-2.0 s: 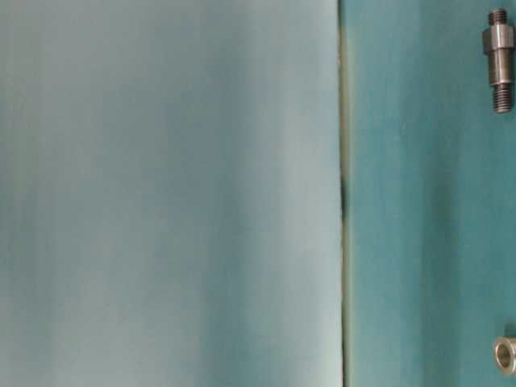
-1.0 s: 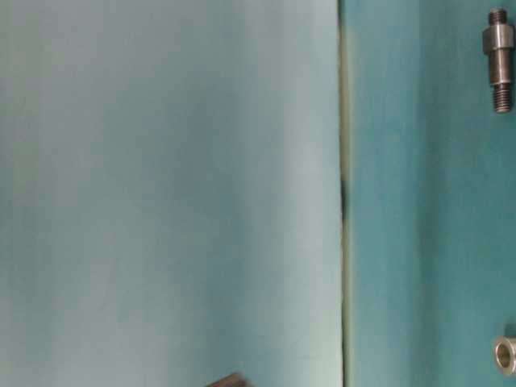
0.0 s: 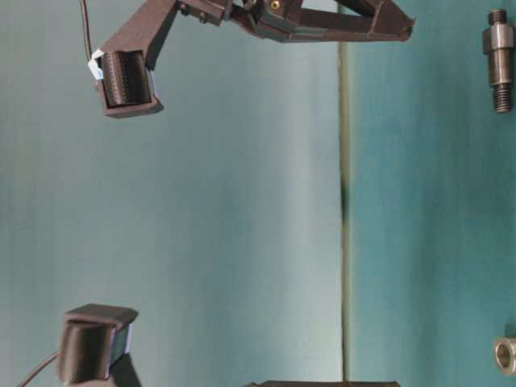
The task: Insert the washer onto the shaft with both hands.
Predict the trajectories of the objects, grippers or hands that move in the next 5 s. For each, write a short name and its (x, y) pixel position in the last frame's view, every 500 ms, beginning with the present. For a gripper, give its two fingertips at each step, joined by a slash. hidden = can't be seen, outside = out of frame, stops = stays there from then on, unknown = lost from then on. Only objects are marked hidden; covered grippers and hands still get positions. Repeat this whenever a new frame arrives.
left gripper: (396, 385)/(404, 385) (399, 385)/(411, 385) (419, 376)/(442, 385) (458, 361)/(493, 379) (485, 350)/(514, 371) (492, 348)/(514, 368) (492, 348)/(514, 369) (492, 348)/(514, 369) (494, 349)/(514, 366) (498, 349)/(514, 358) (500, 353)/(514, 362)
right gripper: (406, 34)/(413, 27) (402, 38)/(421, 27) (401, 46)/(453, 23) (427, 58)/(484, 37) (450, 54)/(508, 32) (463, 48)/(514, 25) (471, 49)/(514, 26) (478, 51)/(514, 27) (484, 49)/(514, 29) (495, 45)/(514, 33) (496, 44)/(514, 34)

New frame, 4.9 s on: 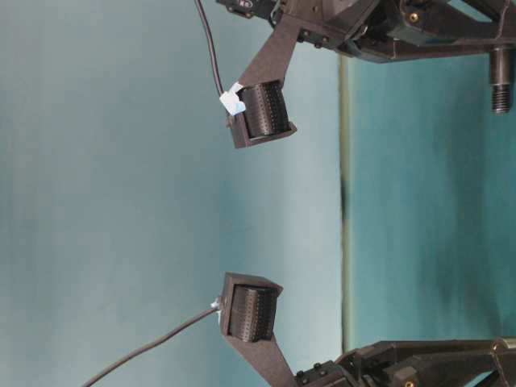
threaded steel shaft: (500, 60) (501, 62) (494, 67) (481, 63) (448, 51) (364, 33) (300, 17) (299, 13) (305, 25) (364, 55) (365, 68)
silver ring washer: (506, 356) (508, 365) (507, 372) (504, 371) (477, 361) (382, 330) (301, 297) (272, 246) (265, 187) (294, 174) (311, 167)
left gripper: (500, 352)/(514, 360) (502, 359)/(514, 369) (502, 365)/(514, 376) (498, 365)/(514, 376) (472, 354)/(489, 365) (378, 325)/(393, 333) (298, 292)/(310, 298) (269, 242)/(278, 247) (263, 183)/(272, 186) (294, 169)/(303, 170) (311, 162)/(320, 162)
right gripper: (496, 44)/(514, 34) (497, 45)/(514, 36) (492, 51)/(513, 41) (479, 48)/(500, 38) (447, 36)/(467, 28) (366, 16)/(384, 12) (304, 0)/(320, 0) (304, 0)/(319, 0) (310, 7)/(326, 7) (367, 38)/(385, 35) (368, 51)/(388, 49)

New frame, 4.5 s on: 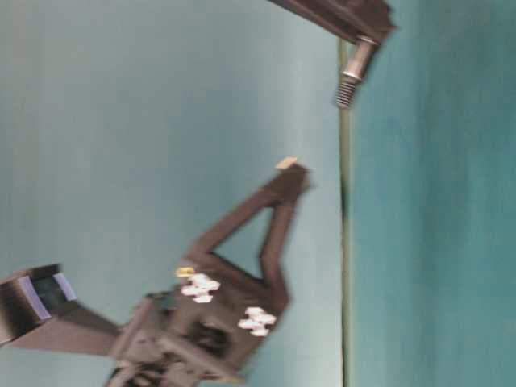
threaded steel shaft: (364, 55) (365, 68) (367, 80) (368, 90) (368, 91) (367, 98) (364, 107) (361, 113) stops
silver ring washer: (293, 174) (311, 167) (328, 160) (340, 153) (334, 146) (345, 138) (355, 127) (362, 114) (364, 111) stops
left gripper: (293, 169)/(302, 170) (311, 162)/(320, 162) (328, 154)/(337, 154) (340, 147)/(349, 145) (335, 139)/(343, 135) (346, 131)/(353, 127) (355, 120)/(363, 115) (361, 107)/(370, 102) (362, 100)/(374, 96) (357, 100)/(378, 93) (314, 160)/(334, 159)
right gripper: (367, 38)/(385, 35) (368, 51)/(387, 49) (370, 63)/(390, 62) (371, 73)/(393, 73) (371, 74)/(393, 74) (369, 81)/(391, 82) (367, 91)/(388, 92) (365, 97)/(386, 99) stops

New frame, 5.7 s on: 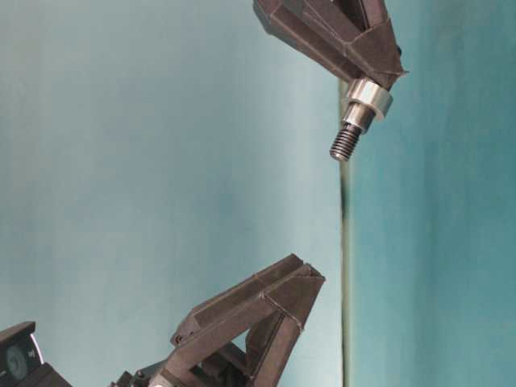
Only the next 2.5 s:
threaded steel shaft: (368, 104) (374, 101) (382, 98) stops
silver ring washer: (369, 98) (376, 95) (383, 91) stops
right gripper: (367, 82)/(395, 82) (373, 80)/(401, 78) (379, 77)/(408, 74) (381, 76)/(410, 73) stops

